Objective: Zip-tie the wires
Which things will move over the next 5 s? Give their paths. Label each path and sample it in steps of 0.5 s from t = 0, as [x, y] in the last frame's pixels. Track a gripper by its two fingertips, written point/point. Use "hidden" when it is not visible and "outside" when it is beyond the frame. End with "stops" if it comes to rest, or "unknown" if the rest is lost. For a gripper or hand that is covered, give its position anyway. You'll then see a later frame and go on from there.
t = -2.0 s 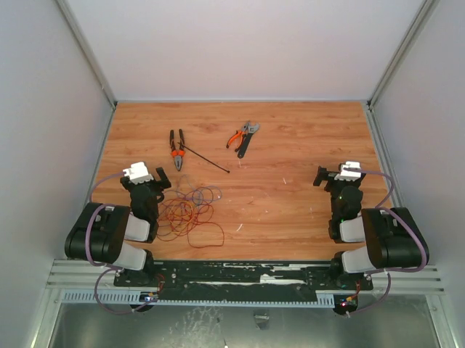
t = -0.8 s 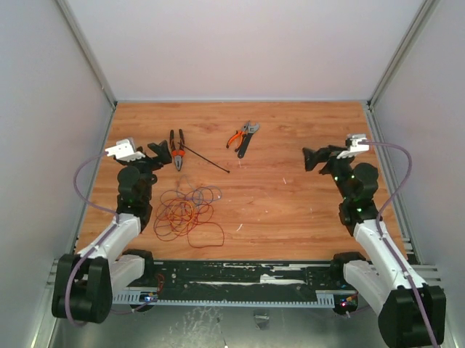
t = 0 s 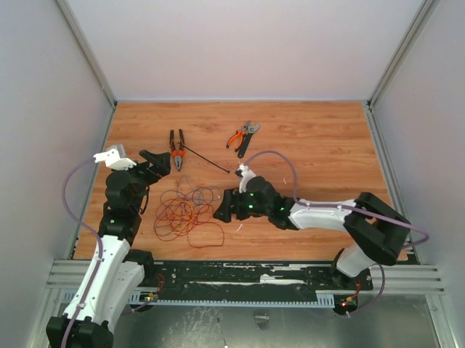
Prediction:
long red wire: [190, 216] [190, 216] [196, 197] [202, 177] [223, 153] [270, 140] [285, 162] [288, 162] [284, 160] [286, 162] [294, 170]
tangle of coloured wires: [187, 209] [187, 209] [188, 206] [189, 204] [193, 201] [215, 195] [228, 195] [228, 195] [219, 193] [202, 190] [199, 189]
thin red wire: [187, 220] [187, 220] [190, 215] [193, 210] [196, 206] [214, 201] [226, 201] [226, 201] [217, 199] [200, 195] [195, 195]
left gripper: [140, 152]/[169, 153] [140, 152]/[169, 153] [142, 152]/[173, 153] [143, 152]/[177, 154] [159, 159]/[190, 168] [188, 169]/[208, 185] [214, 175]/[223, 194] [231, 179]/[233, 198] [213, 179]/[218, 197] [181, 176]/[192, 194] [168, 170]/[185, 187]
right gripper: [214, 216]/[225, 191] [203, 216]/[212, 191] [203, 175]/[209, 161] [204, 134]/[207, 131] [235, 108]/[237, 105] [306, 95]/[307, 91] [326, 111]/[328, 107] [327, 115]/[328, 111] [329, 122]/[331, 118] [354, 131]/[357, 127] [376, 135]/[378, 132]

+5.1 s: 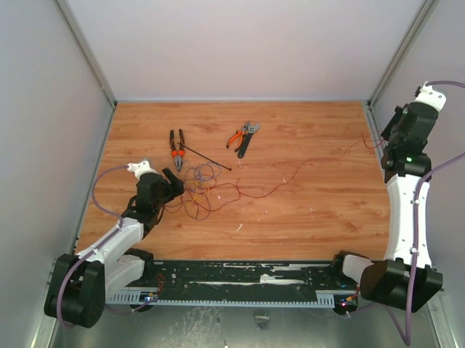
long red wire: [296, 173] [299, 159] [302, 154] [302, 154] [332, 161] [346, 157] [350, 151] [344, 152] stops
tangle of coloured wires: [198, 189] [198, 189] [198, 189] [198, 189] [195, 189] [193, 189] [191, 189] [194, 189] [200, 189] [206, 189] [212, 176]
thin red wire: [194, 195] [194, 195] [194, 195] [194, 195] [191, 194] [187, 193] [184, 192] [194, 194] [206, 196] [209, 197] [210, 186]
left gripper: [165, 169]/[183, 185] [201, 167]/[215, 183] [232, 178]/[239, 197] [237, 185]/[238, 201] [203, 181]/[204, 188] [174, 163]/[185, 174] [156, 150]/[178, 166] [177, 162]/[193, 181] [198, 170]/[205, 189] [209, 178]/[210, 191] [208, 175]/[208, 179]
right gripper: [381, 136]/[384, 133] [372, 136]/[374, 133] [369, 137]/[371, 133] [369, 137]/[371, 133] [379, 140]/[380, 137] [375, 142]/[377, 138] [367, 138]/[368, 135] [360, 129]/[362, 125] stops

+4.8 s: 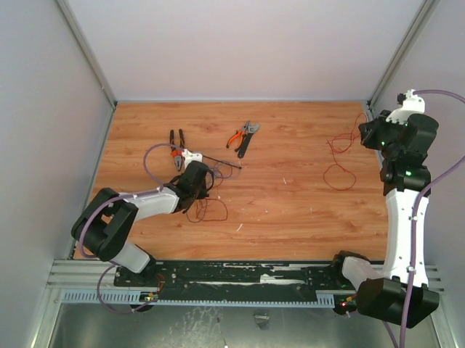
long red wire: [344, 152] [344, 152] [342, 152] [339, 152] [292, 147] [210, 118] [245, 156] [248, 157] [257, 160] stops
tangle of coloured wires: [210, 188] [216, 155] [219, 134] stops
thin red wire: [209, 199] [213, 164] [215, 142] [216, 136] stops
left gripper: [208, 188]/[208, 192] [209, 151]/[209, 156] [209, 115]/[211, 125] [210, 80]/[216, 103] [189, 98]/[207, 116] [141, 120]/[165, 125] [155, 130]/[173, 143] [186, 151]/[203, 170] [219, 144]/[223, 165] [240, 152]/[236, 174] [252, 152]/[243, 178]
right gripper: [359, 128]/[360, 125] [358, 128]/[360, 124] [356, 127]/[357, 124] [350, 127]/[351, 124] [300, 107]/[302, 105] [235, 78]/[236, 75] [280, 129]/[282, 127] [281, 131]/[283, 129] [289, 138]/[291, 136] stops

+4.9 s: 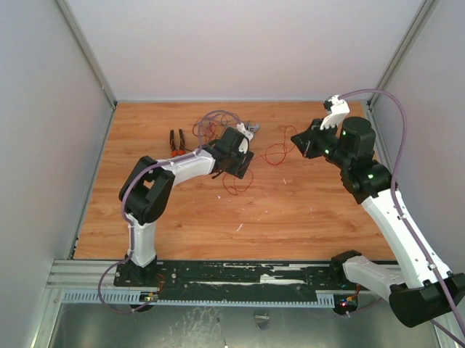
long red wire: [259, 161] [260, 161] [262, 162] [263, 162] [271, 164] [269, 173] [251, 187] [239, 196] stops
left gripper: [251, 152]/[242, 178] [258, 154]/[246, 178] [265, 155]/[251, 178] [262, 157]/[250, 177] [240, 167]/[237, 173] [205, 163]/[204, 167] [182, 179]/[183, 183] [166, 187]/[168, 192] stops
right gripper: [291, 139]/[293, 137] [291, 139]/[293, 137] [291, 139]/[293, 137] [292, 139]/[294, 137] [302, 139]/[305, 136] [320, 151]/[322, 147] [312, 168]/[316, 163] [304, 177]/[318, 153] [280, 180]/[292, 156] [261, 182]/[270, 157] [255, 183]/[260, 165]

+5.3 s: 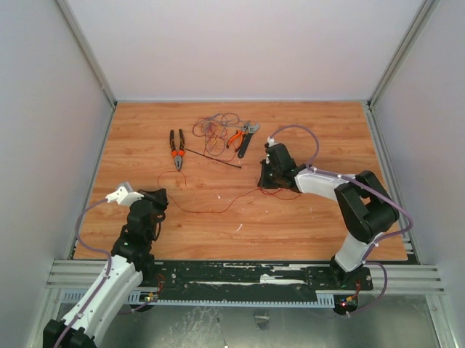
long red wire: [236, 196] [248, 192] [261, 189] [266, 192] [267, 198] [275, 195] [283, 191] stops
left gripper: [165, 189]/[166, 193] [158, 189]/[160, 193] [154, 198]/[156, 202] [156, 199]/[157, 203] [156, 197]/[159, 201] [148, 177]/[161, 182] [139, 156]/[162, 162] [149, 149]/[175, 158] [154, 146]/[182, 157] stops
right gripper: [259, 186]/[261, 179] [325, 161]/[328, 156] [374, 171]/[376, 168] [376, 178]/[377, 174] [367, 178]/[370, 172] [348, 165]/[356, 149] [330, 152]/[343, 126] [262, 144]/[268, 119] [231, 143]/[231, 120] [229, 145]/[229, 125] [228, 141]/[228, 128]

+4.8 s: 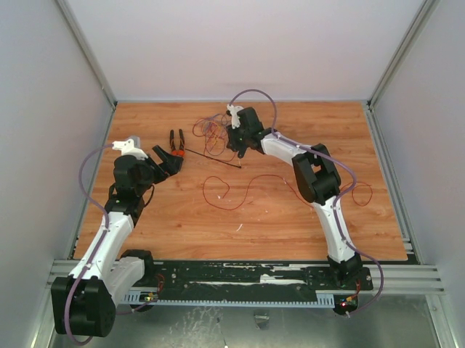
tangle of coloured wires: [217, 133] [217, 133] [224, 131] [230, 137] [227, 139] stops
thin red wire: [216, 136] [216, 134] [231, 79] [243, 94] [239, 111] [234, 114] [231, 118] [229, 122] [228, 123] stops
left gripper: [155, 146]/[182, 158] [153, 144]/[184, 155] [155, 125]/[187, 136] [174, 112]/[209, 124] [168, 93]/[208, 100] [204, 88]/[210, 102] [209, 84]/[213, 94] [213, 79]/[216, 86] [214, 81]/[216, 85] [213, 87]/[214, 90] [207, 89]/[207, 91]
right gripper: [227, 146]/[227, 128] [230, 132]/[229, 126] [243, 39]/[244, 35] [243, 48]/[245, 45] [239, 73]/[240, 70] [235, 84]/[236, 81] [236, 98]/[237, 95] [237, 111]/[238, 109] [238, 121]/[239, 118] [239, 126]/[240, 124] [243, 136]/[245, 134]

